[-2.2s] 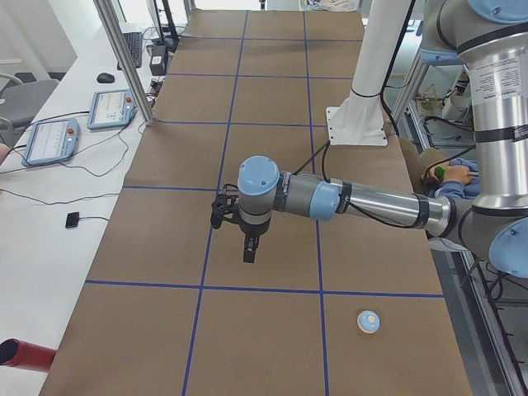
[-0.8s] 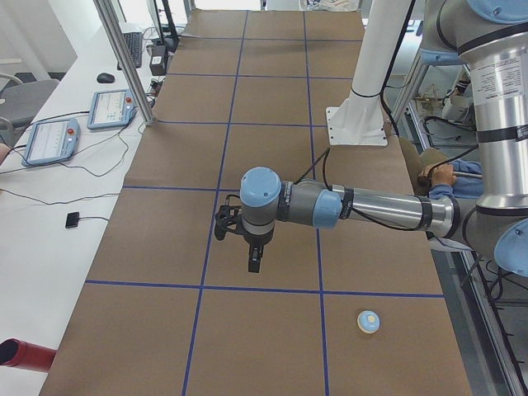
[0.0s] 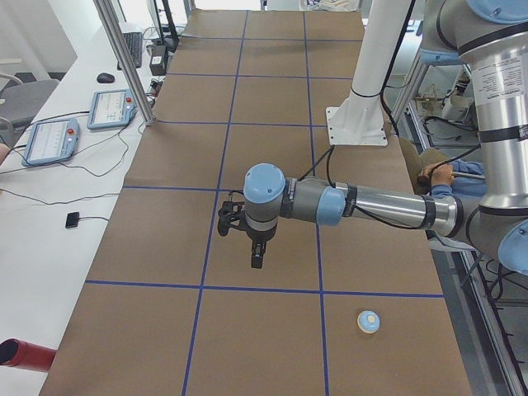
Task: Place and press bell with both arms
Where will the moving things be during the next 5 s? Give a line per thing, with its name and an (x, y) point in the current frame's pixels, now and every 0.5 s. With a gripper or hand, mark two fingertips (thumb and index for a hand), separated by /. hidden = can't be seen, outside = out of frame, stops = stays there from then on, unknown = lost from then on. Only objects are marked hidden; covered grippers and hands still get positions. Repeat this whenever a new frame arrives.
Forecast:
human hand on the left: (424, 172)/(418, 178) (425, 167)/(418, 175) (425, 160)/(419, 170) (427, 152)/(421, 161) (428, 143)/(423, 152) (428, 139)/(424, 147) (426, 141)/(420, 149) (424, 146)/(418, 154) (421, 153)/(416, 159) (418, 158)/(413, 163) (416, 160)/(411, 164)
robot's left gripper: (257, 263)/(262, 235) (263, 257)/(268, 230) (282, 276)/(286, 250) (300, 303)/(304, 276) (329, 320)/(332, 292) (348, 329)/(353, 301) (354, 330)/(360, 302) (356, 329)/(361, 302) (353, 330)/(358, 303) (356, 329)/(360, 302) (363, 333)/(366, 305)
robot's right gripper: (265, 5)/outside (266, 6)/(264, 1) (268, 10)/(266, 5) (268, 14)/(265, 10) (268, 15)/(265, 10) stops

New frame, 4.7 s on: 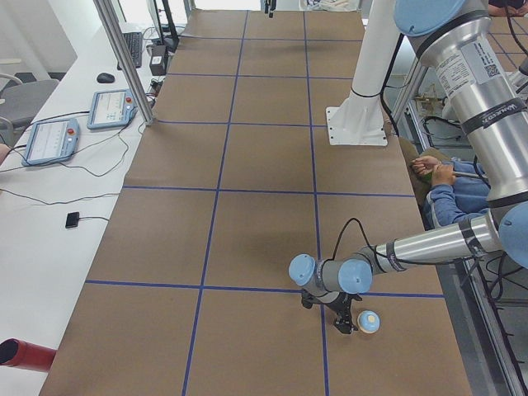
small blue bell: (369, 322) (369, 322) (369, 322) (370, 322) (370, 322) (370, 322) (371, 322) (370, 319) (365, 292) (356, 267) (331, 237)
robot's left gripper: (358, 329)/(362, 302) (366, 335)/(368, 307) (367, 335)/(369, 307) (367, 333)/(370, 305) (370, 335)/(372, 307) (370, 337)/(372, 309) (372, 334)/(373, 314) (370, 331)/(371, 311) (365, 307)/(367, 288) (351, 270)/(354, 253) (308, 231)/(313, 216)

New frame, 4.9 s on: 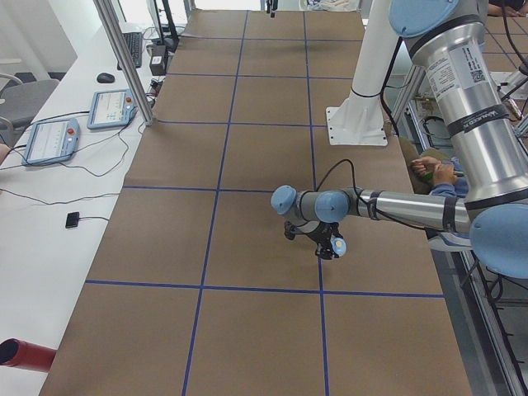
small blue bell: (338, 246) (289, 186) (244, 132) (250, 126) (255, 120) stops
human hand on the left: (415, 160)/(411, 165) (471, 136)/(471, 137) (521, 115)/(526, 111) (522, 116)/(526, 112) (522, 117)/(526, 113) (522, 121)/(526, 117) (522, 127)/(526, 123) (521, 132)/(526, 128) outside outside outside
robot's left gripper: (316, 238)/(320, 223) (264, 181)/(271, 170) (243, 139)/(247, 129) (249, 129)/(249, 119) (257, 123)/(256, 115) (260, 124)/(258, 115) (260, 125)/(259, 117) (259, 126)/(258, 116) (249, 122)/(247, 109) (240, 125)/(238, 110) (239, 166)/(242, 146)
robot's right gripper: (272, 17)/(267, 13) (270, 17)/(266, 13) (270, 17)/(266, 13) (270, 18)/(267, 14) (270, 18)/(267, 14) (270, 19)/(267, 14) (270, 19)/(267, 14) (270, 19)/(267, 14) (266, 22)/(263, 17) (256, 45)/(255, 39) (261, 82)/(262, 77)

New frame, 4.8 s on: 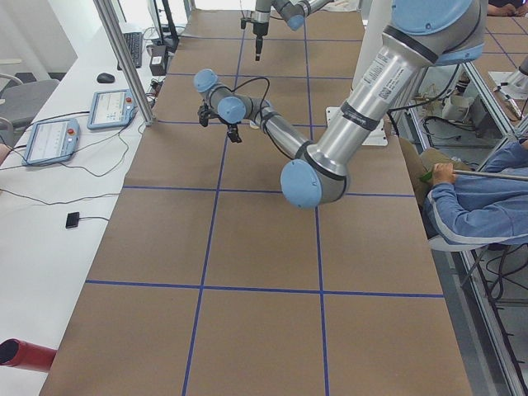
human hand on the left: outside outside (523, 147)/(526, 143) (523, 148)/(526, 144) (523, 150)/(526, 146) (523, 150)/(526, 146) (522, 149)/(526, 145) (519, 149)/(521, 147) (515, 149)/(512, 151) (522, 147)/(519, 152) outside
robot's left gripper: (240, 149)/(241, 131) (238, 183)/(242, 162) (239, 190)/(244, 168) (239, 190)/(244, 168) (239, 190)/(244, 168) (240, 190)/(244, 168) (240, 190)/(244, 168) (235, 195)/(240, 173) (237, 223)/(245, 199) (242, 256)/(252, 230) (248, 283)/(257, 255)
robot's right gripper: (258, 66)/(258, 61) (264, 96)/(265, 93) (258, 111)/(258, 111) (254, 114)/(254, 114) (253, 117)/(253, 117) (252, 116)/(252, 116) (250, 107)/(250, 107) (251, 76)/(251, 76) (254, 49)/(254, 46) (260, 23)/(259, 16) (265, 10)/(262, 4)

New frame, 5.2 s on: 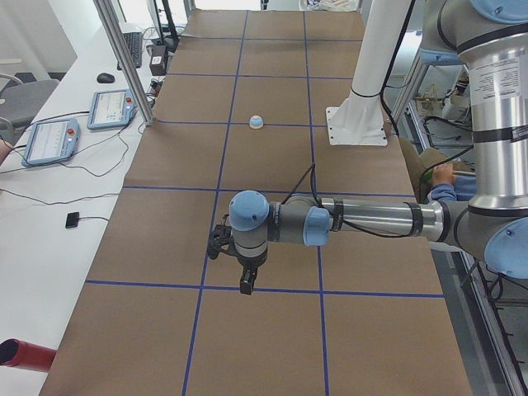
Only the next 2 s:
robot's left gripper: (249, 289)/(257, 260) (249, 288)/(256, 259) (251, 282)/(256, 252) (251, 279)/(256, 250) (249, 273)/(255, 244)

